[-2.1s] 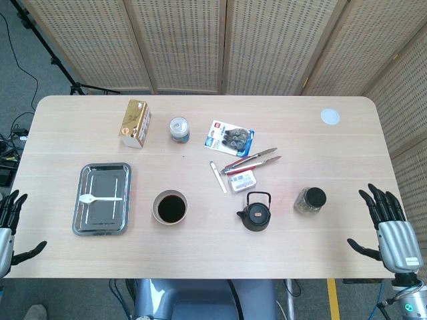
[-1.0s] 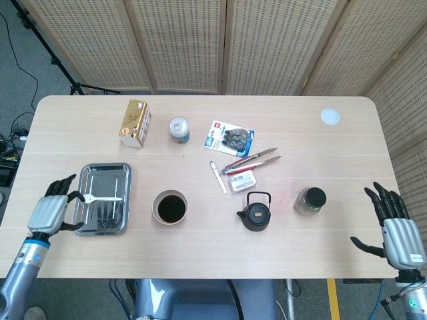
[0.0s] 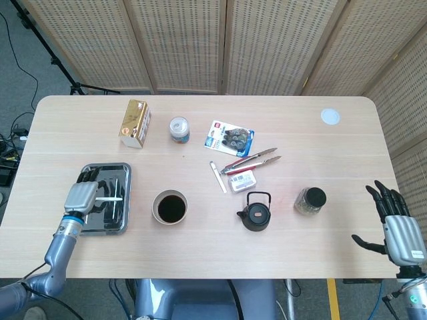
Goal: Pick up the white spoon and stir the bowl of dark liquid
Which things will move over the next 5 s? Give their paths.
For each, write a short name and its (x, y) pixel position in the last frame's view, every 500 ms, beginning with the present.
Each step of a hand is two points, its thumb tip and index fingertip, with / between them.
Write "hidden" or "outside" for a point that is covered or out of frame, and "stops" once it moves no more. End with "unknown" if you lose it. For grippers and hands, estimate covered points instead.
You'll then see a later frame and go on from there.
white plastic spoon: (97, 199) (97, 199) (97, 199) (97, 199) (97, 199) (97, 198) (97, 197) (96, 196) (96, 194) (94, 191) (97, 190)
left robot hand: (107, 203)/(107, 191) (111, 203)/(111, 193) (113, 203)/(112, 194) (115, 202)/(115, 195) (116, 201)/(116, 195) (116, 201)/(116, 196) (115, 201)/(115, 196) (115, 201)/(115, 195) (116, 199)/(116, 194) stops

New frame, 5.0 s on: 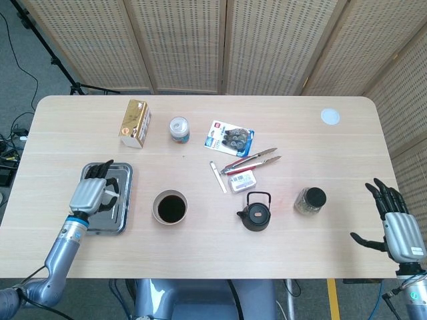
white plastic spoon: (97, 190) (119, 193) (155, 199) (167, 201) (173, 203) (177, 207) (176, 211) (173, 209) (176, 206) (178, 210) (172, 210)
left robot hand: (116, 198)/(117, 192) (135, 201)/(137, 195) (161, 206)/(162, 201) (170, 205)/(172, 199) (176, 204)/(178, 199) (181, 209)/(183, 204) (180, 215)/(181, 209) (175, 213)/(177, 207) (179, 208)/(181, 203) (183, 214)/(184, 209) (176, 214)/(178, 208)

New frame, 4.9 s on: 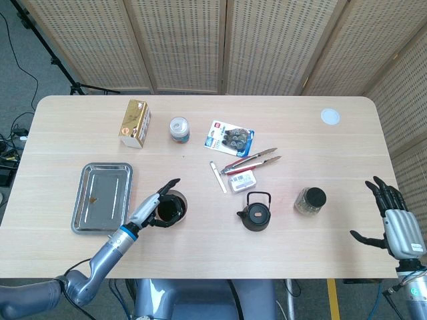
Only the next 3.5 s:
white plastic spoon: (173, 212) (173, 205) (177, 207) (178, 213) (167, 209) (177, 206) (180, 210) (183, 213)
left robot hand: (178, 216)/(180, 211) (176, 208)/(177, 203) (182, 209)/(183, 204) (184, 216)/(186, 211) (171, 211)/(173, 205) (182, 208)/(183, 203) (184, 213)/(186, 207) (183, 214)/(185, 176)

